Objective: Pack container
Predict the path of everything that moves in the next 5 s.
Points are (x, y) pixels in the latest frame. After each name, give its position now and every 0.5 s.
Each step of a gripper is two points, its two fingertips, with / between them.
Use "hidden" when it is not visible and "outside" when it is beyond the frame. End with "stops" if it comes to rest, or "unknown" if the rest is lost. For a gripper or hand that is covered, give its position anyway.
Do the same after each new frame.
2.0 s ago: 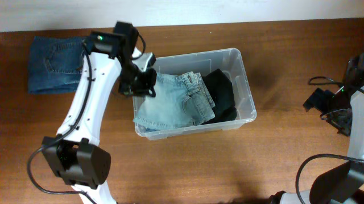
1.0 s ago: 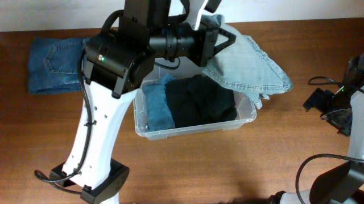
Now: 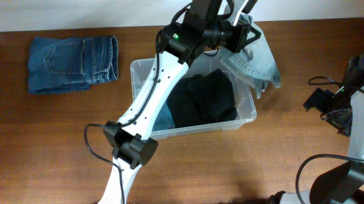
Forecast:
light blue folded jeans: (252, 58) (246, 72) (229, 79) (217, 84) (207, 90) (199, 95) (199, 95) (199, 95) (195, 94) (179, 89) (183, 87)
clear plastic bin: (193, 93) (193, 93) (193, 93) (193, 93) (193, 93) (193, 93) (193, 93) (193, 93) (190, 92) (174, 86) (176, 84)
robot's left gripper: (258, 37)/(259, 37) (242, 57)/(243, 57) (205, 65)/(206, 65) (186, 77)/(188, 77) (173, 83)/(175, 83) (153, 82)/(175, 80) (156, 68)/(159, 68) (175, 85)/(175, 85) (164, 102)/(164, 102) (147, 91)/(147, 91) (156, 88)/(156, 88)

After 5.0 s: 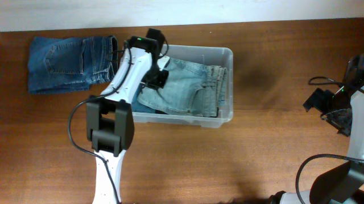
light blue folded jeans: (183, 87) (195, 88) stops
clear plastic bin: (176, 84) (188, 86) stops
robot's left gripper: (156, 88)/(156, 88) (167, 90)/(167, 90) (168, 85)/(168, 85) (170, 75)/(172, 75) (174, 65)/(177, 65) (167, 71)/(168, 71) (180, 71)/(181, 71) (212, 100)/(213, 101) (218, 99)/(219, 99) (221, 77)/(223, 77) (220, 82)/(222, 82)

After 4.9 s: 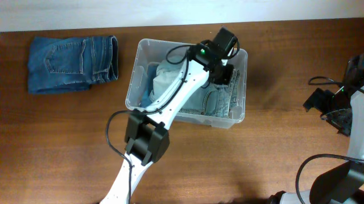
robot's left gripper: (221, 77)/(222, 78) (222, 78)/(223, 79) (211, 52)/(212, 52) (208, 50)/(209, 50) (207, 55)/(208, 55) (211, 49)/(212, 49) (204, 45)/(205, 45) (198, 43)/(199, 43) (199, 45)/(208, 45) (125, 15)/(157, 15) (54, 25)/(54, 25)

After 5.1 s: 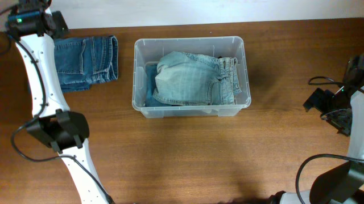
dark blue folded jeans: (72, 63) (72, 63) (73, 64) (79, 67) stops
robot's left gripper: (52, 33)/(52, 33) (57, 68)/(57, 68) (70, 82)/(70, 82) (87, 82)/(87, 82) (76, 70)/(87, 62) (52, 81)/(64, 69) (43, 87)/(56, 74) (38, 89)/(50, 78) (37, 85)/(49, 74) (43, 87)/(54, 77) (47, 84)/(56, 75)

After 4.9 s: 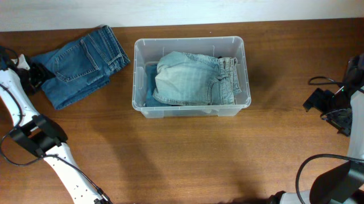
dark blue folded jeans: (81, 67) (81, 67) (82, 65) (67, 44) (109, 36) (181, 44) (222, 53) (226, 65) (222, 68) (202, 76) (191, 79)
robot's left gripper: (45, 85)/(55, 75) (53, 78)/(54, 78) (51, 72)/(52, 71) (41, 32)/(42, 30) (99, 9)/(101, 8) (176, 19)/(178, 20) (229, 34)/(231, 36) (230, 44)/(232, 44) (223, 47)/(225, 48) (184, 56)/(197, 59) (158, 61)/(173, 64)

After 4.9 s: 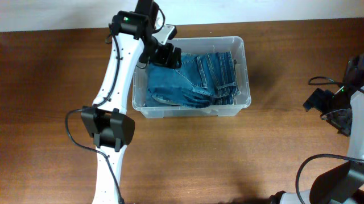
light blue folded jeans: (196, 80) (195, 80) (195, 80) (195, 80) (195, 80) (195, 80) (195, 80) (199, 78) (202, 77) stops
dark blue folded jeans: (192, 79) (187, 78) (187, 71) (185, 74) (184, 76) (184, 76) (184, 77) (187, 78) stops
robot's left gripper: (159, 61)/(178, 65) (165, 61)/(166, 61) (177, 49)/(179, 50) (161, 52)/(182, 61) (147, 32)/(173, 43) (142, 43)/(171, 47) (159, 77)/(175, 80) (162, 95)/(162, 95) (181, 81)/(181, 81) (193, 74)/(193, 74) (207, 96)/(207, 96)

